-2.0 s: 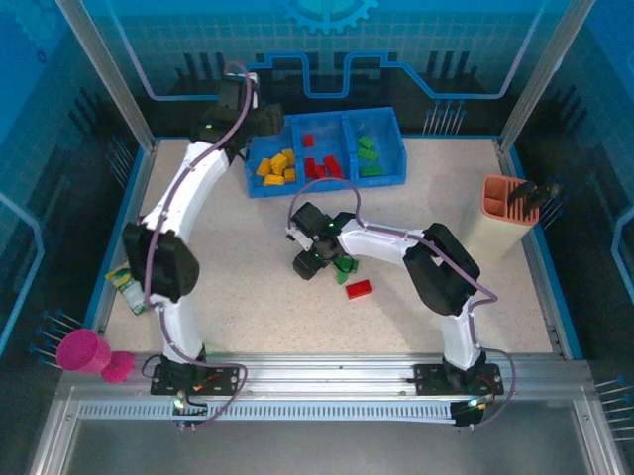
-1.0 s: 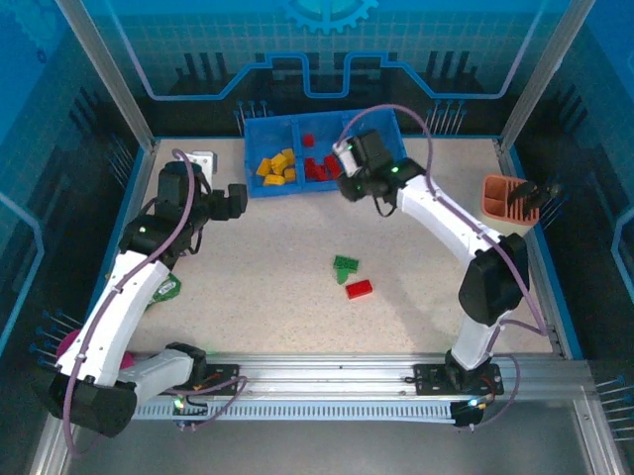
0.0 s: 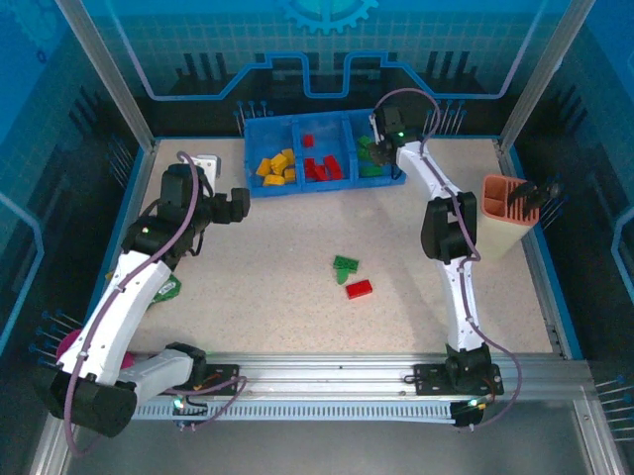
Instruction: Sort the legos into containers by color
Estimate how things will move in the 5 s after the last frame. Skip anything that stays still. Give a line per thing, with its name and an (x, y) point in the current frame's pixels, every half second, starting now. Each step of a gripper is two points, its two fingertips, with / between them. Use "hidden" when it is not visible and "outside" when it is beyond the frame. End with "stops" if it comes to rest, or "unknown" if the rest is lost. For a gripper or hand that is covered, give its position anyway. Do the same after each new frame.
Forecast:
red rectangular lego: (359, 289) (359, 289) (359, 289) (359, 289) hidden hidden hidden (361, 282) (366, 269) hidden hidden
robot's right gripper: (378, 156)/(387, 154) (377, 167)/(389, 163) (369, 171)/(383, 167) (358, 209)/(383, 202) (343, 288)/(375, 273) (344, 301)/(376, 287) (346, 294)/(373, 284) (351, 293)/(370, 285) (357, 243)/(377, 234) (336, 183)/(355, 173) (318, 159)/(335, 149)

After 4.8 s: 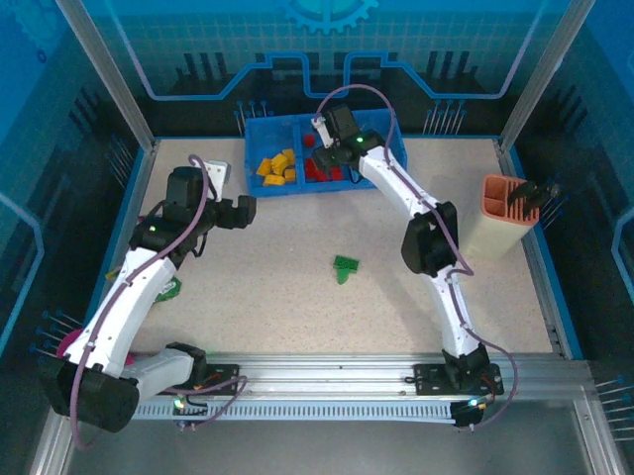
robot's left gripper: (209, 195)/(247, 201) (209, 195)/(248, 201) (210, 195)/(248, 201) (212, 196)/(250, 202) (215, 197)/(253, 203) (216, 198)/(253, 204) (216, 197)/(253, 203) (216, 197)/(253, 203) (216, 198)/(253, 204) (217, 200)/(254, 206) (220, 202)/(256, 209)
robot's right gripper: (320, 160)/(338, 150) (317, 160)/(332, 150) (315, 162)/(335, 149) (329, 177)/(351, 169) (337, 266)/(362, 262) (331, 273)/(354, 271) (334, 281)/(350, 279) (343, 266)/(353, 264) (362, 198)/(373, 195) (364, 174)/(373, 172) (371, 154)/(380, 153)

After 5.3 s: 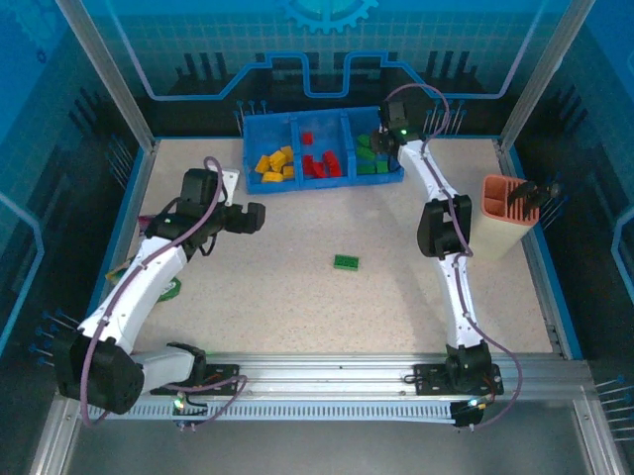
robot's right gripper: (376, 143)/(385, 143) (368, 146)/(381, 145) (330, 190)/(345, 173) (345, 269)/(351, 247) (344, 276)/(348, 253) (345, 274)/(348, 260) (349, 266)/(351, 260) (397, 209)/(403, 204) (388, 161)/(395, 157) (376, 143)/(382, 139) (369, 137)/(375, 131)

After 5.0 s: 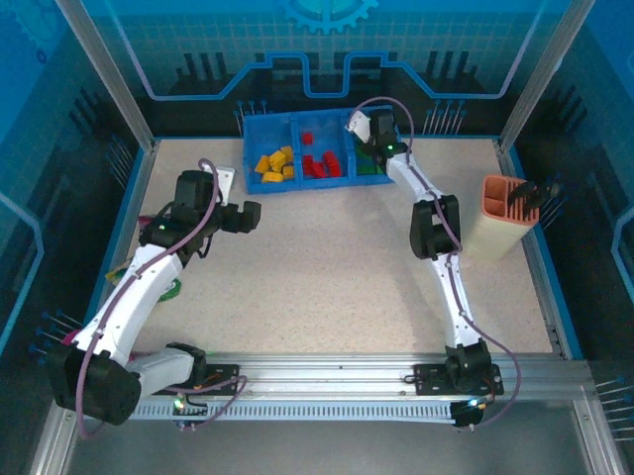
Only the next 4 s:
robot's left gripper: (216, 200)/(253, 207) (217, 200)/(254, 207) (215, 198)/(252, 205) (210, 196)/(248, 201) (211, 233)/(245, 238) (203, 227)/(237, 228) (207, 219)/(239, 219) stops
robot's right gripper: (369, 137)/(375, 131) (367, 141)/(378, 127) (370, 135)/(381, 121) (374, 144)/(404, 122) (381, 228)/(413, 215) (368, 227)/(398, 215) (393, 226)/(426, 215) (403, 234)/(434, 226) (405, 222)/(438, 216)

